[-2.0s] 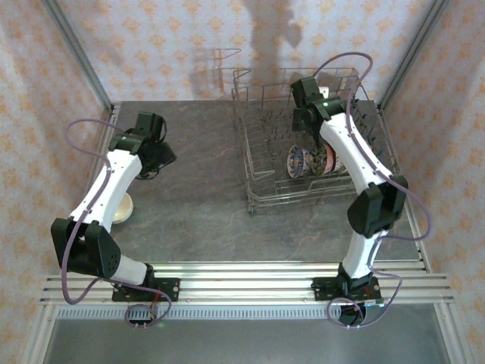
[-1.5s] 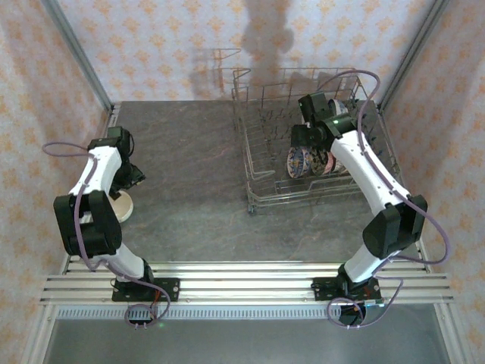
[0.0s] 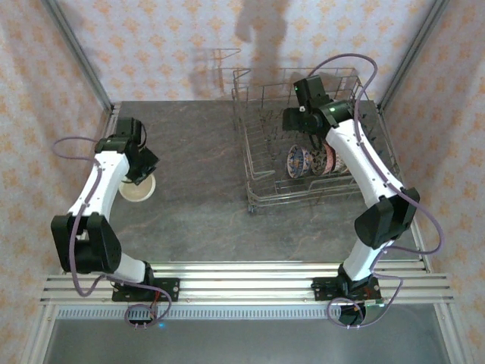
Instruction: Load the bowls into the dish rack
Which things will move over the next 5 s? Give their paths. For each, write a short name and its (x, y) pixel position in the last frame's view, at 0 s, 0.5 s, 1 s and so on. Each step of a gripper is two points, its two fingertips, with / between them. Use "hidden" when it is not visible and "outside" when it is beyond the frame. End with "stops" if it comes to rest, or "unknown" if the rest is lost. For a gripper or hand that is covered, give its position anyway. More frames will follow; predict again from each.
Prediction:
cream bowl: (137, 185) (186, 124) (210, 113) (218, 112) (227, 109) (235, 105) (259, 97) (274, 96) (287, 96) (297, 97) (297, 101)
robot's left gripper: (149, 172)/(149, 172) (190, 106)/(190, 106) (215, 93)/(215, 93) (222, 91)/(222, 91) (230, 89)/(230, 88) (236, 89)/(240, 83) (229, 80)/(239, 64) (178, 80)/(189, 66) (204, 123)/(215, 115) (220, 147)/(230, 142) (229, 155)/(240, 151)
robot's right gripper: (290, 122)/(314, 122) (249, 121)/(270, 116) (225, 121)/(242, 117) (229, 117)/(239, 116) (239, 109)/(243, 109) (250, 106)/(252, 106) (275, 101)/(276, 101) (296, 93)/(297, 93) (305, 98)/(306, 98) (305, 100)/(305, 100) (309, 100)/(309, 100)

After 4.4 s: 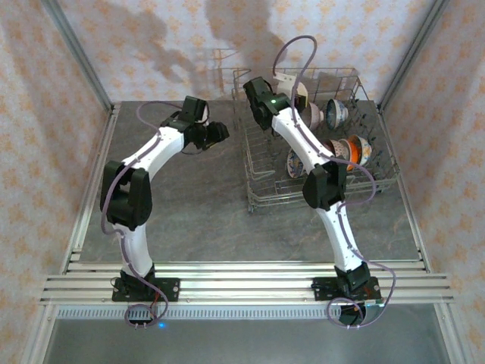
cream bowl: (296, 96) (297, 100) (298, 105) (298, 109) (297, 109) (296, 109) (305, 107) (311, 107) (309, 109) (306, 111) (310, 110)
robot's left gripper: (216, 141)/(226, 136) (229, 154)/(239, 151) (230, 156)/(240, 153) (229, 159)/(239, 156) (226, 160)/(236, 156) (230, 162)/(240, 160) (234, 168)/(243, 168) (245, 184)/(255, 186) (235, 151)/(245, 152) (233, 117)/(247, 116) (244, 102)/(254, 99)
robot's right gripper: (305, 98)/(305, 98) (310, 99)/(310, 99) (305, 106)/(306, 106) (304, 107)/(304, 107) (302, 107)/(303, 107) (302, 108)/(302, 108) (311, 103)/(311, 103) (321, 106)/(321, 106) (316, 110)/(316, 110) (312, 111)/(312, 111) (317, 111)/(317, 111)

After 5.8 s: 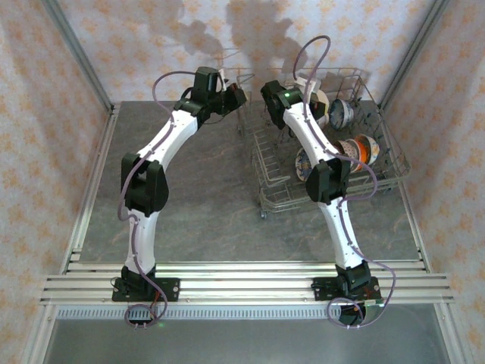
cream bowl: (318, 106) (310, 111) (303, 114) (299, 115) (294, 117) (293, 123) (289, 127) (288, 129) (287, 129) (287, 129) (283, 128)
wire dish rack with patterned bowls: (321, 143) (312, 148) (311, 149) (311, 149) (311, 149) (311, 149) (311, 149) (311, 149) (311, 149) (311, 149) (306, 148)
robot's left gripper: (244, 97)/(244, 97) (236, 111)/(236, 111) (232, 116)/(237, 112) (216, 109)/(227, 102) (212, 111)/(223, 104) (212, 112)/(223, 105) (213, 114)/(224, 107) (215, 117)/(226, 110) (229, 130)/(242, 124) (245, 139)/(256, 135) (248, 143)/(258, 138)
robot's right gripper: (325, 107)/(325, 107) (319, 112)/(319, 112) (309, 114)/(310, 115) (306, 114)/(306, 114) (301, 117)/(301, 117) (299, 122)/(301, 122) (290, 127)/(298, 127) (280, 132)/(298, 129) (285, 115)/(311, 114) (298, 117)/(326, 116) (306, 120)/(334, 121)

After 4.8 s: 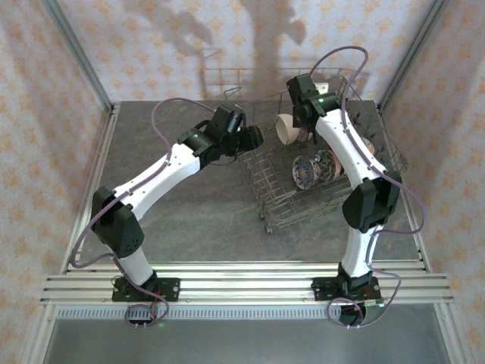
cream bowl: (287, 129) (275, 127) (263, 125) (251, 121) (245, 118) stops
wire dish rack with patterned bowls: (311, 149) (296, 147) (281, 146) (262, 141) (253, 139) stops
robot's left gripper: (246, 142)/(258, 137) (250, 141)/(250, 141) (221, 134)/(221, 134) (186, 118)/(186, 118) (181, 114)/(181, 114) (155, 117)/(172, 112) (122, 164)/(149, 153) (135, 179)/(163, 173) (137, 173)/(164, 168) stops
robot's right gripper: (306, 119)/(334, 120) (308, 120)/(336, 121) (323, 114)/(351, 117) (334, 111)/(361, 116) (353, 120)/(379, 128) (370, 144)/(395, 154) (352, 164)/(376, 175) (334, 164)/(359, 172) stops

